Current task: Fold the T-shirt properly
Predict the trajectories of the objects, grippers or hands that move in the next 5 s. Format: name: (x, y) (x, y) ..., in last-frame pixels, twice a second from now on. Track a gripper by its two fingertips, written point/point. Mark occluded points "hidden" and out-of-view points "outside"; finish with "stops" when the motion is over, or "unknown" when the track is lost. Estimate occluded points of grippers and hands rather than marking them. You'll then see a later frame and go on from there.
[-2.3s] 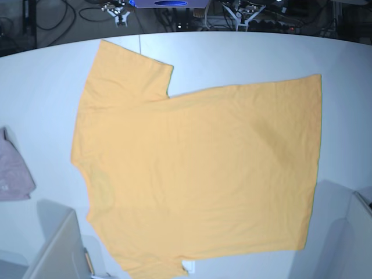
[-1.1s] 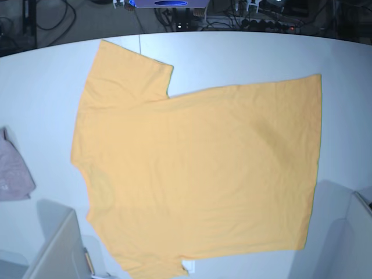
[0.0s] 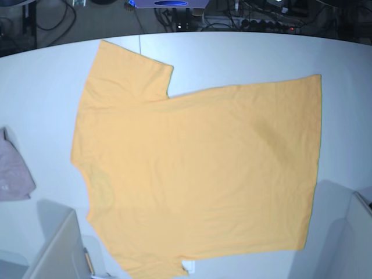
robot's left gripper: outside (285, 12)/(285, 12) (314, 52)/(312, 52) (341, 51)/(320, 61) (334, 55)/(315, 66) (327, 61)/(311, 73) (332, 68)/(320, 84) (321, 76)/(309, 91) (321, 84)/(310, 100) (314, 86)/(304, 100) (310, 86)/(306, 92)
robot's right gripper: outside (75, 53)/(74, 53) (110, 86)/(95, 79) (83, 84)/(74, 73) (104, 80)/(94, 69) (99, 70)/(99, 70) stops

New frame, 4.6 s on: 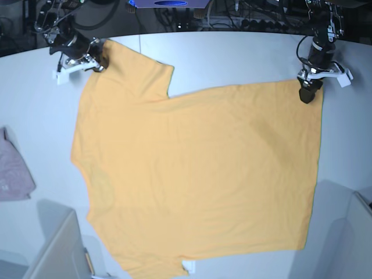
yellow T-shirt: (191, 166) (191, 166) (194, 161) (197, 156) (200, 152) (201, 159) (202, 165) (203, 170) (204, 172) stops
robot's left gripper: (310, 87)/(304, 96) (308, 87)/(308, 88) (307, 82)/(307, 82) (317, 64)/(317, 65) (314, 87)/(314, 87) (317, 109)/(317, 110) (325, 118)/(324, 118) (326, 120)/(326, 120) (326, 124)/(326, 124) (327, 126)/(326, 126) (328, 130)/(328, 130)
robot's right gripper: (100, 69)/(100, 69) (100, 69)/(100, 68) (99, 62)/(99, 61) (104, 58)/(104, 58) (102, 84)/(102, 84) (96, 111)/(96, 111) (91, 127)/(90, 126) (108, 140)/(108, 140) (113, 152)/(113, 151) (114, 157)/(114, 157) (121, 168)/(121, 168)

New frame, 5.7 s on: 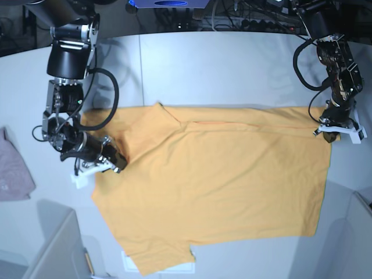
robot's left gripper: (327, 140)/(327, 140) (328, 136)/(328, 136) (331, 141)/(331, 141) (326, 145)/(326, 145) (336, 147)/(321, 161) (367, 109)/(355, 128) (364, 89)/(353, 107) (363, 88)/(353, 106) (347, 80)/(337, 99) (338, 110)/(327, 128) (335, 114)/(330, 124)
robot's right gripper: (120, 169)/(120, 169) (120, 169)/(120, 169) (117, 167)/(117, 167) (121, 164)/(120, 164) (97, 164)/(91, 154) (88, 126)/(82, 112) (95, 118)/(92, 109) (95, 124)/(92, 110) (97, 128)/(93, 115) stops

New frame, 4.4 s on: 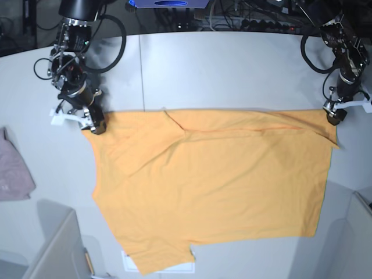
yellow T-shirt: (205, 178) (205, 178) (205, 178) (206, 180) (205, 175) (206, 150) (205, 135) (206, 127) (205, 124) stops
robot's left gripper: (342, 106)/(330, 124) (335, 114)/(329, 125) (331, 117)/(330, 117) (337, 142)/(337, 143) (336, 119)/(335, 119) (330, 82)/(330, 83) (329, 66)/(329, 66) (337, 65)/(337, 65) (338, 65)/(337, 65) (343, 69)/(337, 74) outside
robot's right gripper: (97, 128)/(93, 115) (97, 128)/(93, 115) (96, 117)/(96, 117) (93, 133)/(93, 132) (89, 113)/(89, 112) (88, 91)/(87, 90) (87, 71)/(87, 71) (87, 60)/(87, 59) (90, 52)/(90, 52) (87, 59)/(84, 48) (47, 103)/(43, 91)

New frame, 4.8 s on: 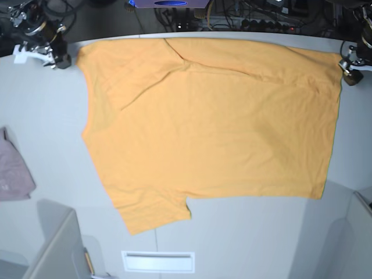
robot's left gripper: (369, 66)/(352, 82) (365, 103)/(355, 110) (364, 100)/(364, 100) outside outside (365, 100)/(365, 100) (371, 150)/(355, 166) (342, 154)/(322, 166) (332, 156)/(322, 161) (321, 152)/(320, 152) (326, 131)/(326, 131)
robot's right gripper: (60, 71)/(58, 59) (62, 148)/(56, 136) (88, 190)/(78, 176) (111, 197)/(96, 187) (109, 193)/(99, 187) (106, 188)/(106, 188) (115, 189)/(115, 189) (114, 189)/(114, 189) (114, 187)/(114, 187) (110, 183)/(109, 183) (107, 183)/(107, 182)

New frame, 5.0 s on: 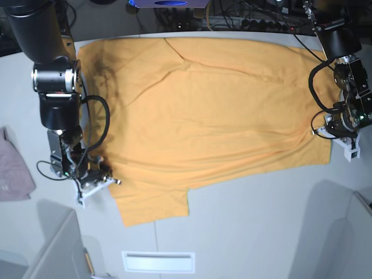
robot's left gripper: (326, 131)/(326, 131) (333, 123)/(318, 127) (349, 150)/(330, 163) (344, 146)/(324, 156) (339, 154)/(318, 164) (333, 154)/(313, 164) (323, 160)/(322, 160) (318, 179)/(317, 179) (330, 203)/(329, 204) (335, 192)/(334, 193) (328, 185)/(327, 185)
robot's right gripper: (107, 183)/(107, 182) (107, 182)/(107, 182) (107, 181)/(107, 180) (107, 181)/(107, 181) (107, 181)/(107, 180) (107, 181)/(107, 180) (107, 180)/(107, 180) (105, 186)/(104, 186) (100, 196)/(100, 196) (100, 193)/(100, 193) (94, 187)/(94, 187)

